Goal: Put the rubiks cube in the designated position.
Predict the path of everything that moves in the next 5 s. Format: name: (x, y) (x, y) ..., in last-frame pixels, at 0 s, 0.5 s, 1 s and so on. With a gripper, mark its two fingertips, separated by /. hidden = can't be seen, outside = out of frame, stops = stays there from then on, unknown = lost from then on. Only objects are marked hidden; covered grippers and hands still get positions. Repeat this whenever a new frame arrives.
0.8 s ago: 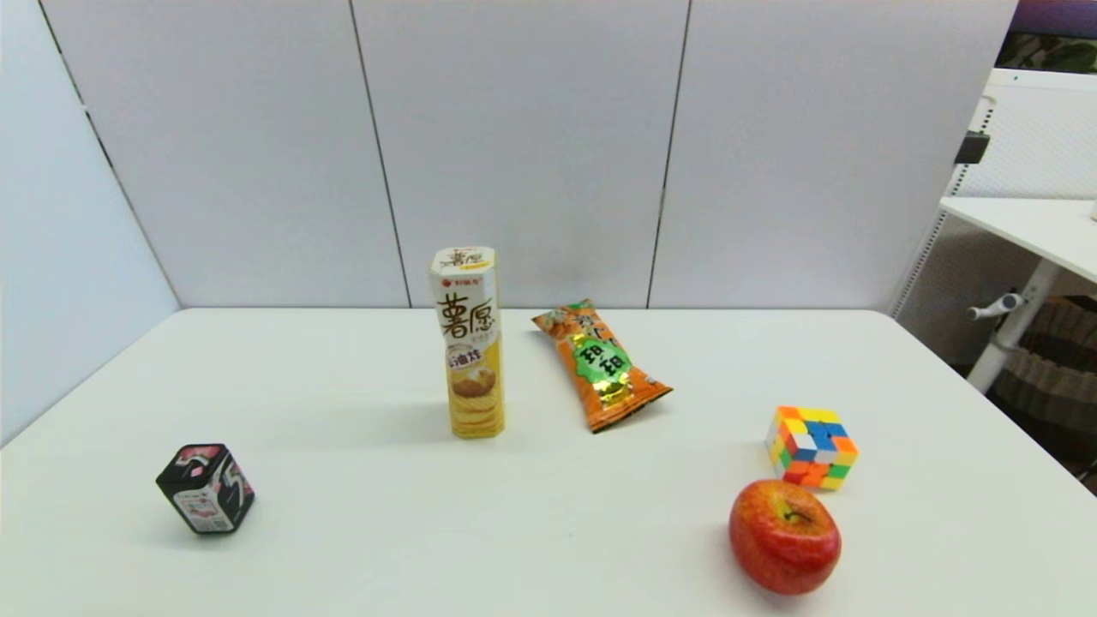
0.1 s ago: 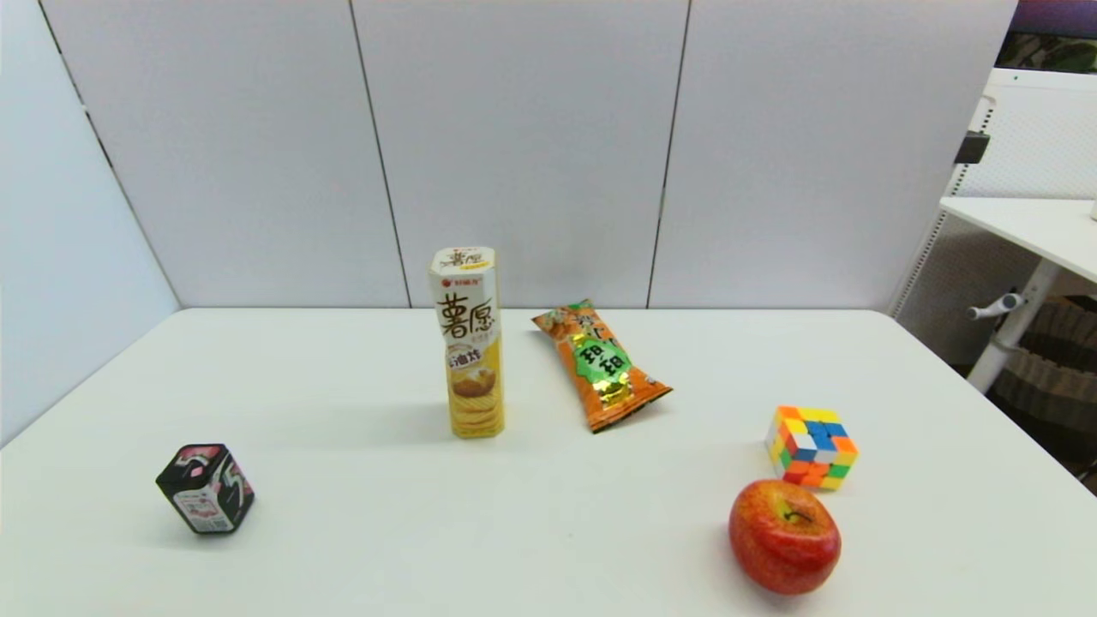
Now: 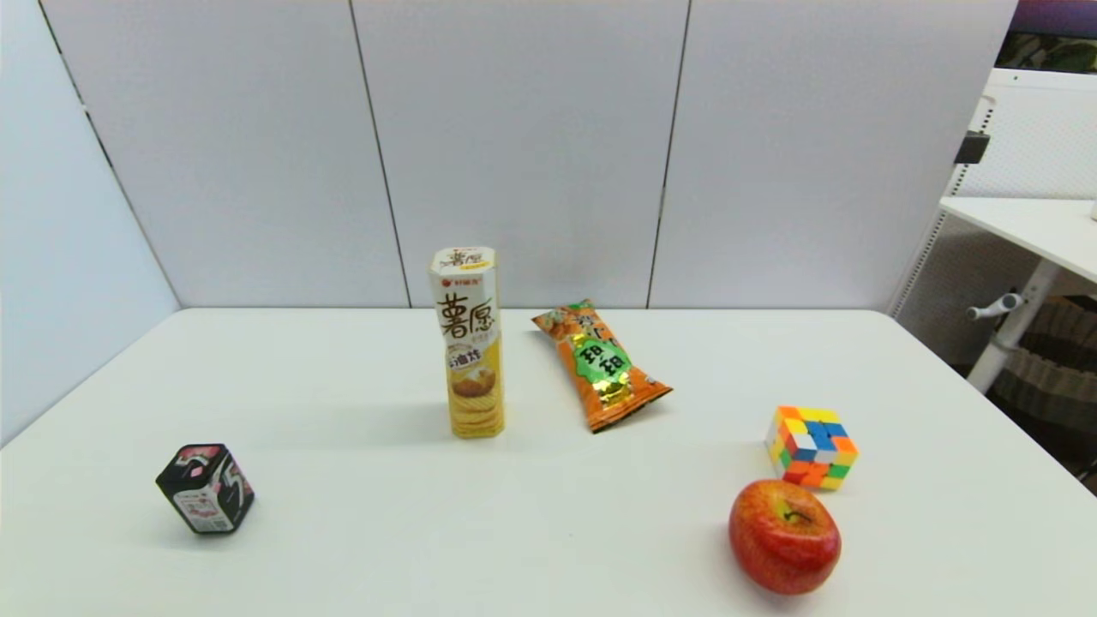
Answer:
multicolored Rubik's cube: (812, 449) (812, 449) (812, 449) (812, 449) (812, 449) (812, 449) (812, 449) (812, 449) (811, 446) (787, 420) (699, 385)
robot's right gripper: outside outside (907, 225)/(1007, 212) (789, 372)/(900, 367) (790, 419)/(899, 419) (777, 436)/(885, 442) (763, 450)/(867, 460) (761, 458)/(864, 469) (781, 458)/(839, 466) (762, 429)/(817, 437) (660, 390)/(714, 389)

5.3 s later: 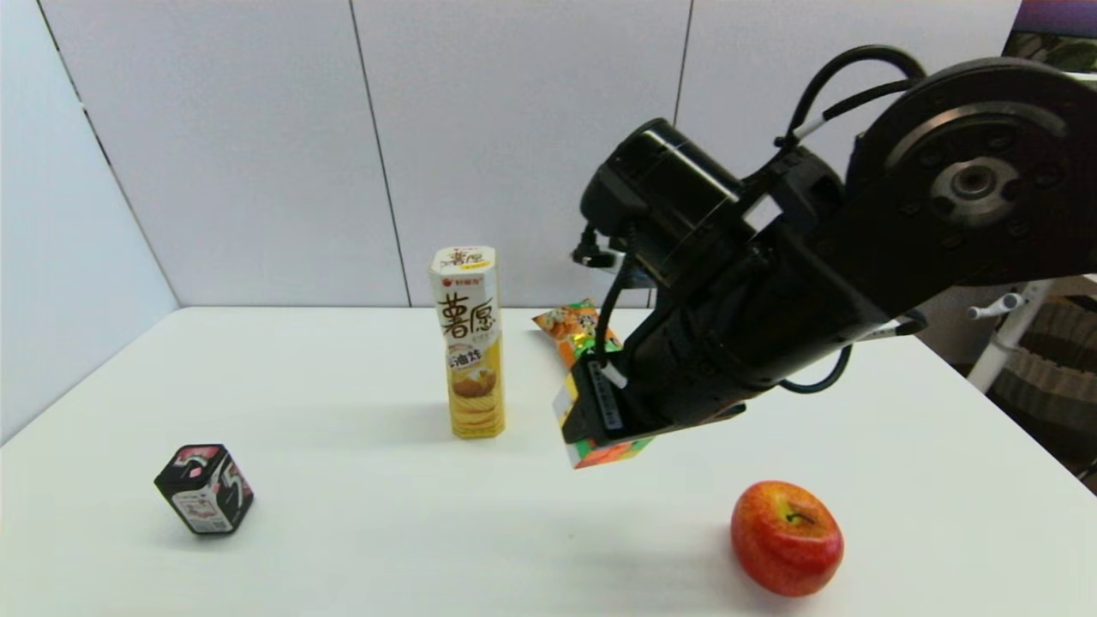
multicolored Rubik's cube: (603, 416) (510, 466) (496, 486) (490, 497) stops
robot's right gripper: (565, 434)/(623, 420) (469, 495)/(527, 470) (451, 510)/(503, 484) (437, 508)/(511, 470) (412, 369)/(513, 345) (711, 207)/(801, 201) (1051, 504)/outside outside outside outside outside

